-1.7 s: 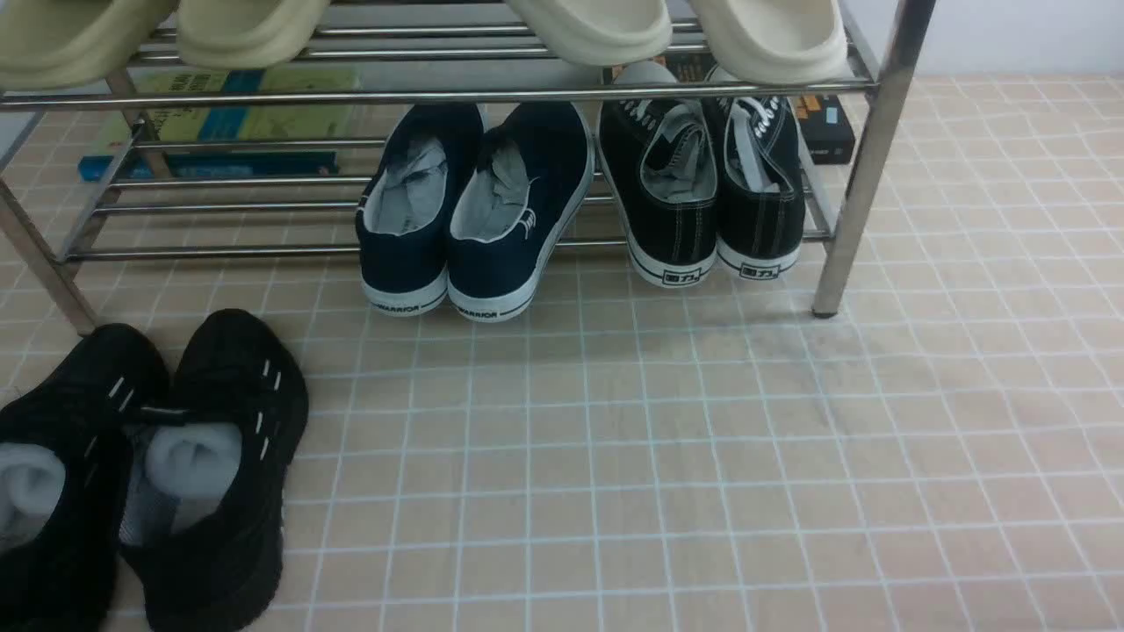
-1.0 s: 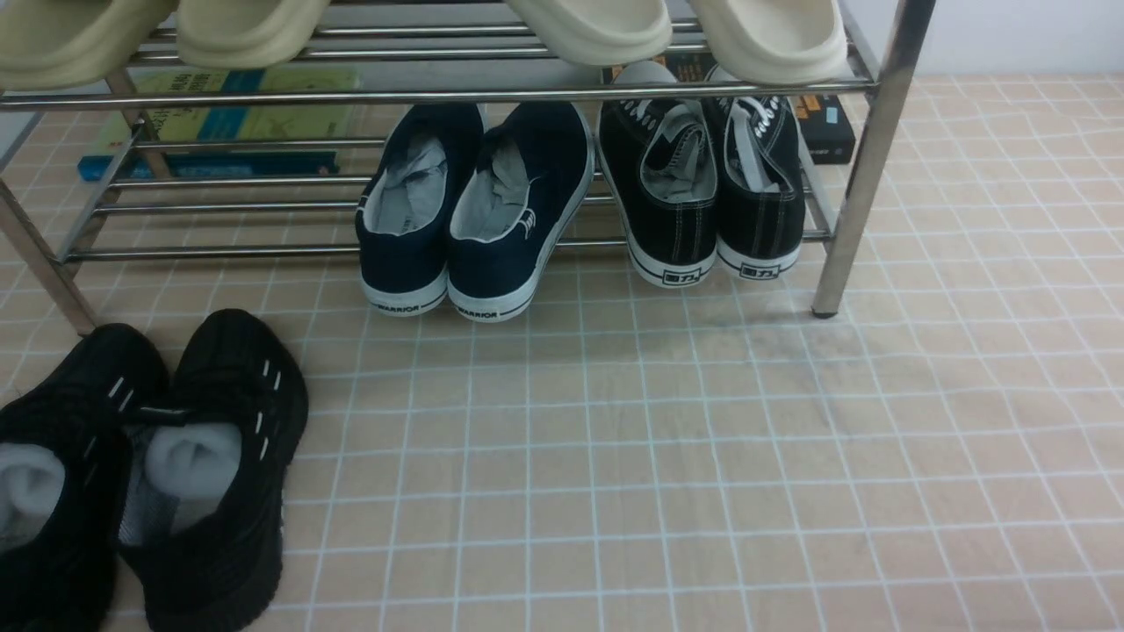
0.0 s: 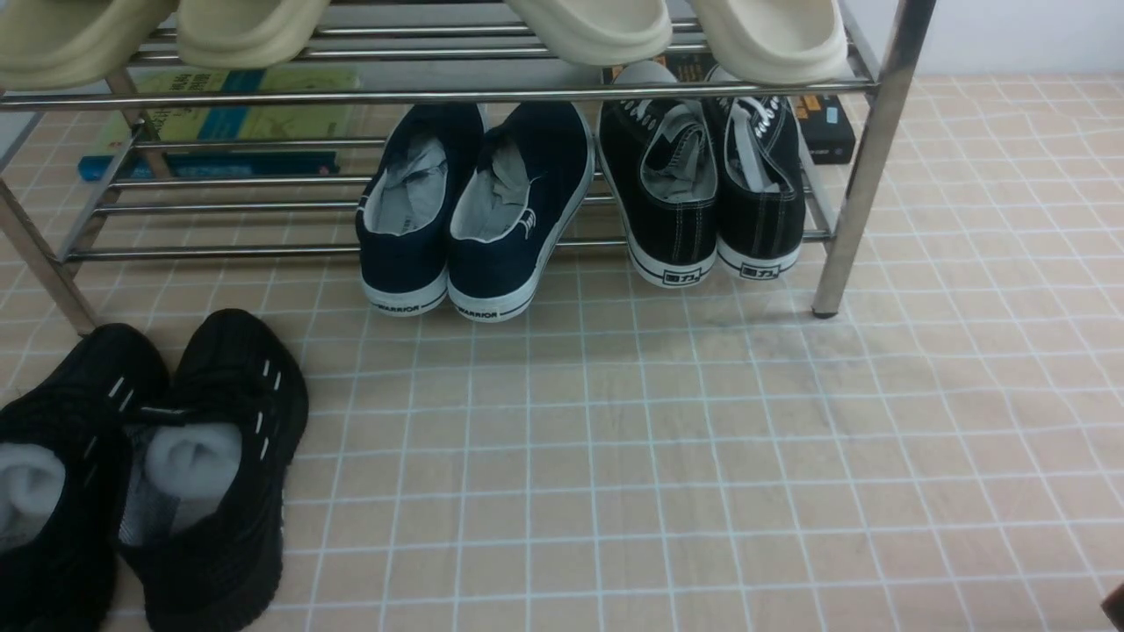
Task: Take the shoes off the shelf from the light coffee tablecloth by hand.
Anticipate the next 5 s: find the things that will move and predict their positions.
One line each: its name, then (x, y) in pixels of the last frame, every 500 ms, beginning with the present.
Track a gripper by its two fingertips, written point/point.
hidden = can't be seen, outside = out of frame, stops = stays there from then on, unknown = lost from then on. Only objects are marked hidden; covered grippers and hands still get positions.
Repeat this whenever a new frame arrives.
black lace-up sneaker: (659, 179) (659, 179) (659, 179) (659, 179) (659, 179) (659, 179) (682, 196) (724, 226) (745, 180) (709, 442) (703, 415)
navy slip-on shoe: (518, 207) (518, 207) (518, 207) (518, 207) (518, 207) (518, 207) (514, 227) (511, 268) stops
robot's right gripper: (1122, 608)/outside outside (977, 567)/(979, 567) (745, 372)/(757, 367) (650, 226)/(699, 213) (623, 204)/(668, 188) (644, 209)/(646, 208) (720, 190)/(723, 190) (742, 129)/(746, 129) (699, 385)/(703, 383) (674, 427)/(678, 425)

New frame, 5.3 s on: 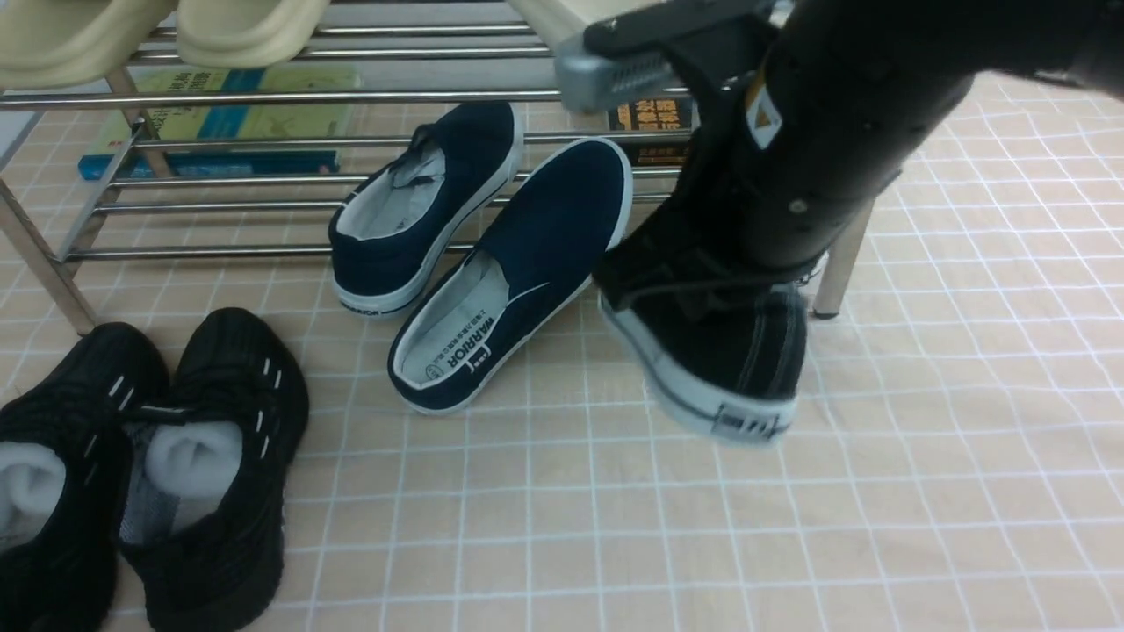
black lace-up sneaker: (706, 342) (696, 358) (687, 358) (676, 362) (657, 420) stops
black lace-up sneaker: (764, 181) (764, 181) (764, 181) (764, 181) (764, 181) (764, 181) (764, 181) (766, 184) (801, 230) (841, 334) (854, 341)
robot's right gripper: (691, 303)/(696, 301) (684, 354)/(688, 351) (669, 353)/(674, 350) (652, 357)/(657, 353) (596, 388)/(638, 366) (752, 234)/(760, 231) (719, 187)/(765, 167) (747, 211)/(751, 208) (796, 232)/(801, 230) (841, 356)/(846, 355) (855, 346)/(861, 345)

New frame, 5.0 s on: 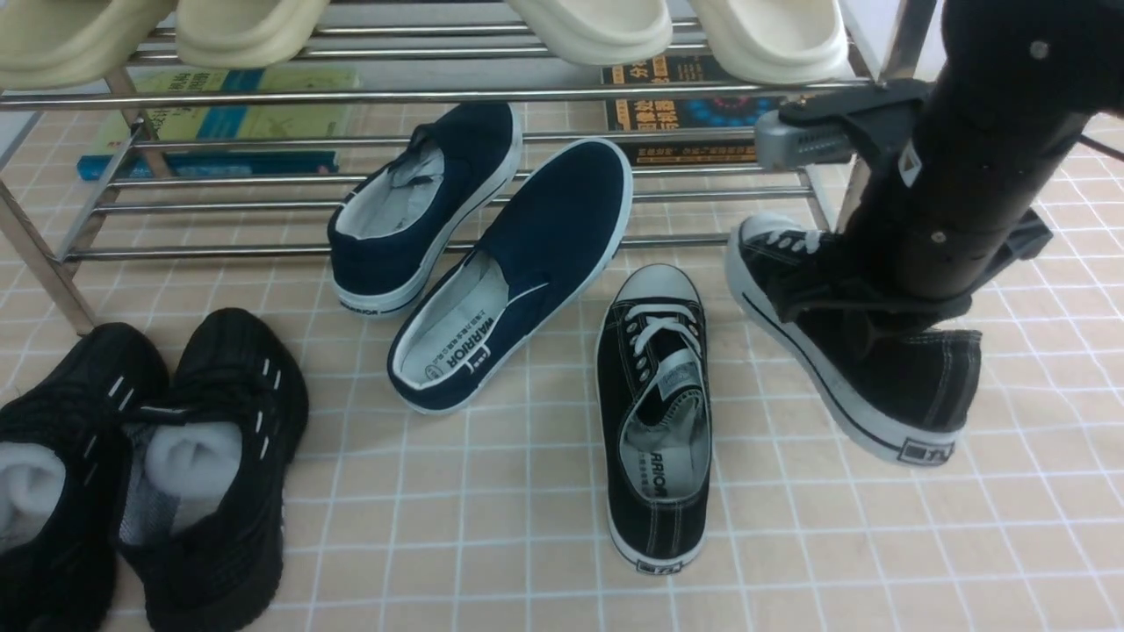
black lace-up sneaker: (854, 341) (852, 363) (826, 367) (809, 375) (789, 397) stops
robot's right gripper: (855, 346)/(861, 345) (840, 354)/(846, 353) (812, 369)/(818, 368) (799, 375)/(805, 373) (728, 403)/(783, 397) (845, 343)/(855, 340) (1001, 468)/(1001, 468) (1024, 607)/(1026, 606) outside outside outside

